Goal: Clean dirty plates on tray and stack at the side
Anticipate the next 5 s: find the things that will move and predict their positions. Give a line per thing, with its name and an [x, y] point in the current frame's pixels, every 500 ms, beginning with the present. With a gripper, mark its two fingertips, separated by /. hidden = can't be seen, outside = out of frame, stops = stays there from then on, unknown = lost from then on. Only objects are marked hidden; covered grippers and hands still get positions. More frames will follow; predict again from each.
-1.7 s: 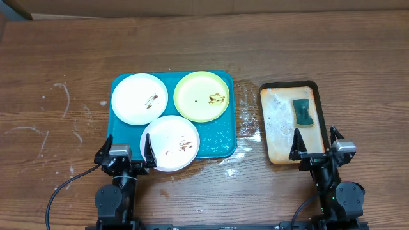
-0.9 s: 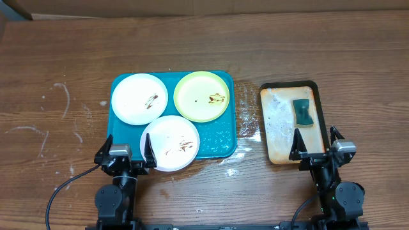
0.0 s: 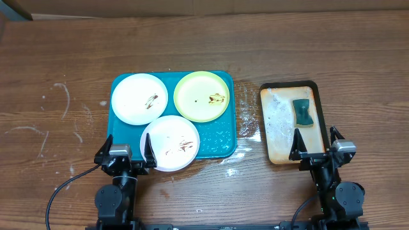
robot's right gripper: [294, 132]/[329, 129] [294, 132]/[329, 129] [294, 132]/[329, 129] [294, 132]/[329, 129] [292, 132]/[325, 127] [288, 127]/[321, 124] [270, 117]/[302, 123] [289, 112]/[323, 115] [290, 107]/[324, 111] [286, 111]/[316, 114] [294, 110]/[318, 115]

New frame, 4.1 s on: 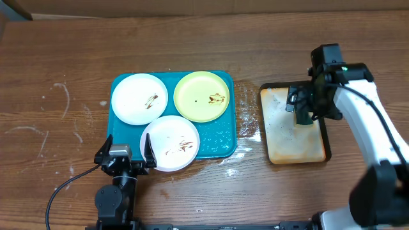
green and yellow sponge: [303, 112] [304, 112] [305, 112] [305, 112] [305, 111] [305, 111] [307, 109] [308, 108] stops
robot's right gripper: [290, 109]/[322, 114] [287, 110]/[317, 113] [293, 108]/[316, 113] [294, 101]/[306, 103] [291, 100]/[312, 102] [291, 101]/[315, 97] [290, 108]/[312, 102] [297, 102]/[304, 101] [309, 95]/[310, 95] [297, 90]/[315, 93] [299, 95]/[321, 93]

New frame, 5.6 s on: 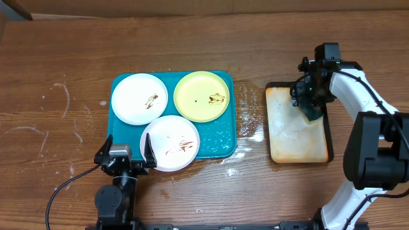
green and yellow sponge: [309, 109] [309, 109] [309, 109] [309, 109] [307, 109] [307, 112] [308, 118] stops
robot's right gripper: [293, 102]/[314, 98] [291, 96]/[313, 91] [293, 106]/[316, 103] [295, 115]/[316, 114] [283, 118]/[302, 118] [289, 119]/[312, 121] [288, 119]/[311, 121] [288, 116]/[314, 118] [293, 107]/[320, 108] [293, 130]/[316, 133] [293, 124]/[318, 127]

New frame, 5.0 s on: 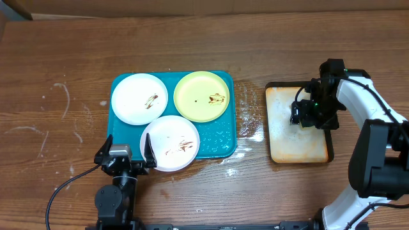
green and yellow sponge: [306, 116] [300, 114] [295, 113] [295, 114] [295, 114] [296, 115] [297, 117] [298, 115] [296, 111] stops
robot's right gripper: [292, 124]/[318, 127] [294, 118]/[321, 120] [302, 122]/[309, 123] [297, 122]/[313, 123] [287, 101]/[314, 100] [288, 98]/[303, 96] [291, 112]/[298, 113] [296, 111]/[297, 112] [296, 106]/[297, 106] [293, 98]/[302, 114] [292, 96]/[310, 117]

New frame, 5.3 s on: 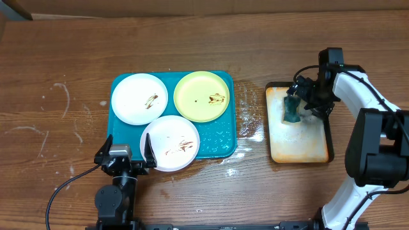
robot's right gripper: [292, 97]/[316, 112] [285, 94]/[311, 98] [280, 107]/[305, 103] [290, 110]/[320, 107] [277, 141]/[310, 143] [281, 140]/[298, 143] [284, 133]/[303, 138] [288, 154]/[304, 158] [293, 158]/[301, 161] [294, 162]/[303, 166] [282, 131]/[301, 136]

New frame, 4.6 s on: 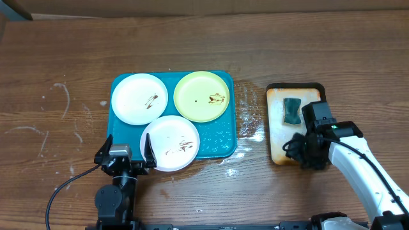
robot's right gripper: [290, 155]/[303, 160] [280, 129]/[300, 134] [281, 121]/[303, 125] [280, 111]/[301, 114] [280, 115]/[296, 118] [280, 108]/[298, 111] [281, 108]/[297, 111] [284, 111]/[301, 114] [284, 111]/[298, 113] [280, 113]/[298, 115] [282, 111]/[304, 113]

